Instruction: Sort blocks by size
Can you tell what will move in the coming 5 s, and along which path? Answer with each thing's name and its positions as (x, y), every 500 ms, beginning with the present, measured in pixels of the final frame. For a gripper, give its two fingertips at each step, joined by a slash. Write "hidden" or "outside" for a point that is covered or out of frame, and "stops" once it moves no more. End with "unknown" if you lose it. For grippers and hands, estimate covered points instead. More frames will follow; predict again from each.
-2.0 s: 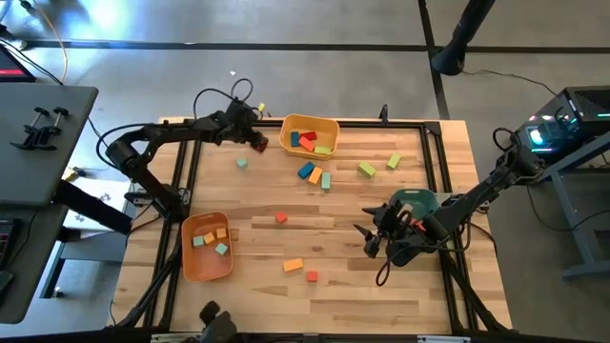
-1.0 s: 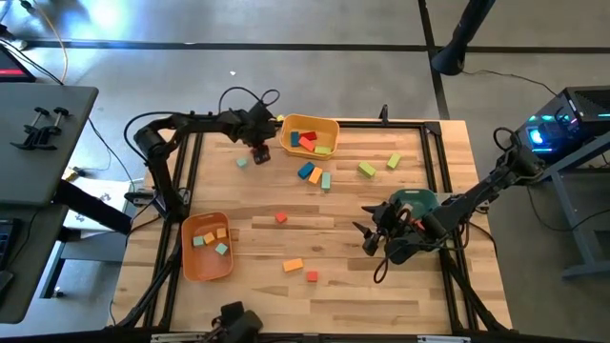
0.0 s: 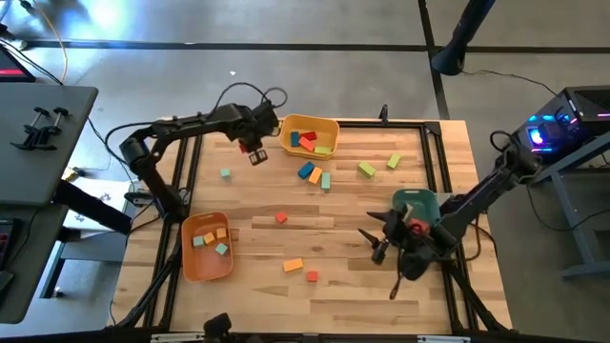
red rectangular block: (246, 146) (309, 136) (308, 141) (307, 146) stops
robot's left gripper: (251, 140)/(253, 144) (307, 127)/(309, 130) (306, 127)/(313, 136) (310, 149)/(315, 159) (300, 181)/(306, 190) (305, 178)/(313, 187) (311, 176)/(320, 186) (307, 180)/(316, 189) (306, 187)/(313, 194) (304, 182)/(310, 189) (296, 175)/(307, 184)

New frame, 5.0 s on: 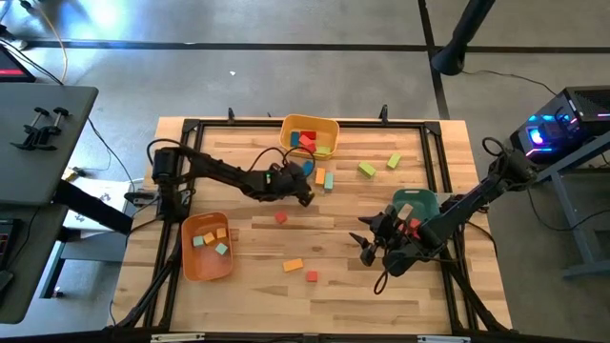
blue rectangular block: (307, 169) (308, 169) (311, 188) (317, 220) (323, 248) (340, 242) (376, 220) (416, 212) stops
robot's left gripper: (296, 175)/(307, 184) (298, 170)/(308, 178) (302, 172)/(306, 175) (299, 199)/(301, 205) (320, 245)/(320, 252) (322, 244)/(322, 253) (316, 233)/(317, 244) (316, 234)/(317, 246) (316, 234)/(318, 246) (319, 235)/(321, 247) (322, 234)/(323, 245)
robot's right gripper: (350, 232)/(358, 219) (350, 232)/(358, 219) (350, 232)/(358, 219) (347, 247)/(353, 231) (333, 263)/(335, 245) (328, 255)/(330, 245) (374, 225)/(380, 220) (419, 217)/(427, 214) (410, 209)/(426, 203) (363, 230)/(372, 217) (344, 247)/(351, 231)

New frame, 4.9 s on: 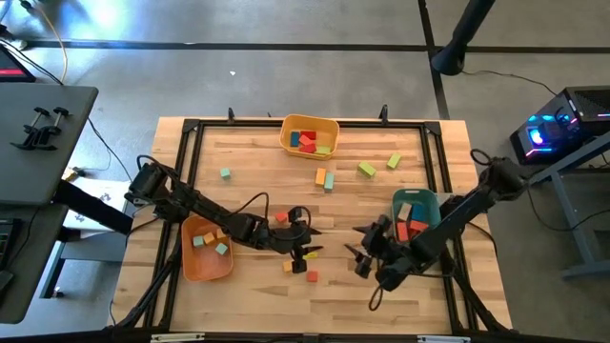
orange rectangular block: hidden (376, 238) hidden hidden hidden hidden hidden (323, 134) stops
robot's left gripper: (321, 235)/(323, 246) (321, 238)/(322, 250) (319, 242)/(320, 254) (310, 240)/(311, 252) (294, 233)/(296, 244) (283, 227)/(287, 238) (282, 231)/(286, 242) (281, 236)/(285, 247) (281, 233)/(285, 244) (282, 228)/(286, 239) (300, 246)/(302, 258)
robot's right gripper: (345, 244)/(353, 228) (342, 257)/(343, 239) (369, 247)/(363, 231) (378, 246)/(370, 232) (378, 244)/(375, 237) (348, 247)/(344, 240) (309, 186)/(308, 179) (316, 136)/(320, 128) (308, 152)/(315, 139) (304, 230)/(307, 213) (319, 245)/(327, 229)

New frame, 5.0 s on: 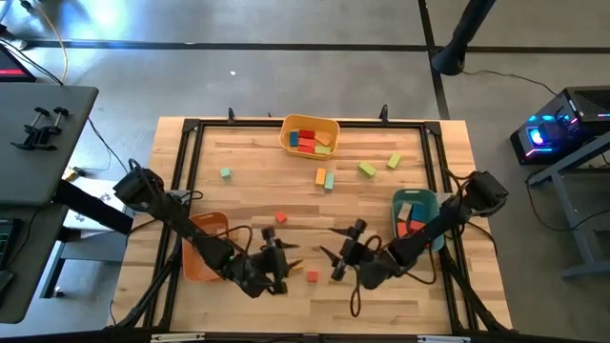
red cube: (312, 276) (312, 276) (312, 276) (312, 276) (312, 276) (312, 277) (309, 277) (287, 271) (237, 262) hidden hidden
robot's left gripper: (300, 246)/(302, 258) (319, 258)/(318, 271) (315, 275)/(313, 288) (311, 285)/(307, 301) (316, 270)/(315, 288) (315, 272)/(314, 287) (316, 276)/(316, 282) (285, 260)/(285, 266) (216, 255)/(219, 262) (208, 241)/(217, 253) (261, 257)/(264, 273)
robot's right gripper: (319, 245)/(327, 229) (330, 240)/(338, 227) stops

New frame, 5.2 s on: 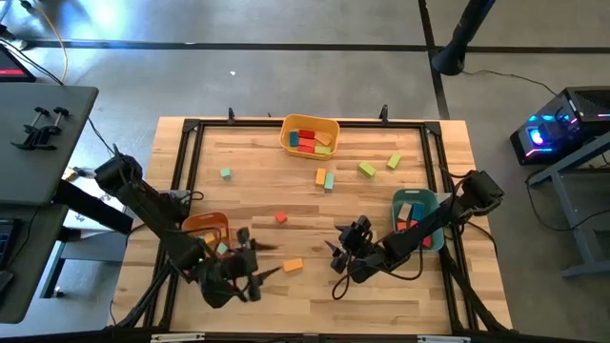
robot's left gripper: (278, 249)/(282, 267) (316, 267)/(316, 285) (328, 247)/(331, 264) (306, 229)/(311, 244) (286, 226)/(291, 240) (282, 200)/(292, 211) (290, 192)/(296, 200) (290, 202)/(296, 212) (289, 204)/(295, 214) stops
robot's right gripper: (326, 241)/(335, 228) (326, 241)/(335, 228) (326, 242)/(335, 228) (321, 256)/(326, 240) (307, 251)/(311, 235) (334, 220)/(344, 207) (359, 196)/(370, 185) (361, 169)/(372, 160) (363, 177)/(373, 168) (366, 190)/(370, 184) (417, 221)/(424, 216)

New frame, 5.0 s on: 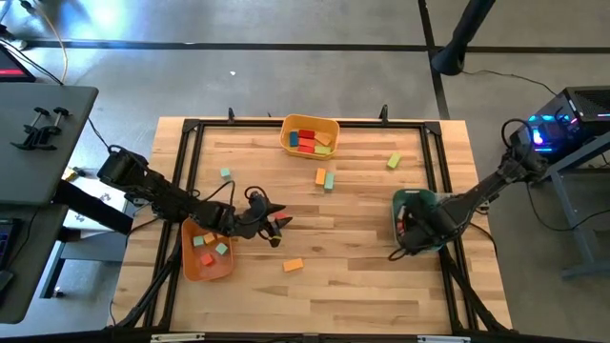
orange rectangular block: (293, 265) (293, 265) (293, 265) (293, 265) (293, 265) hidden hidden hidden hidden (304, 141) hidden
robot's left gripper: (286, 208)/(292, 218) (286, 208)/(292, 218) (287, 215)/(292, 226) (294, 252)/(295, 266) (300, 256)/(303, 269) (285, 273)/(285, 280) (233, 245)/(237, 251) (277, 197)/(281, 202) (301, 139)/(304, 143) (308, 140)/(312, 146) (303, 128)/(310, 136)
robot's right gripper: (417, 221)/(424, 216) (421, 211)/(431, 206) (368, 221)/(375, 212) (340, 253)/(345, 242) (340, 253)/(345, 242) (340, 255)/(345, 243) (340, 254)/(345, 242) (340, 252)/(345, 241) (343, 227)/(348, 217) (343, 184)/(347, 175) (336, 168)/(340, 159)

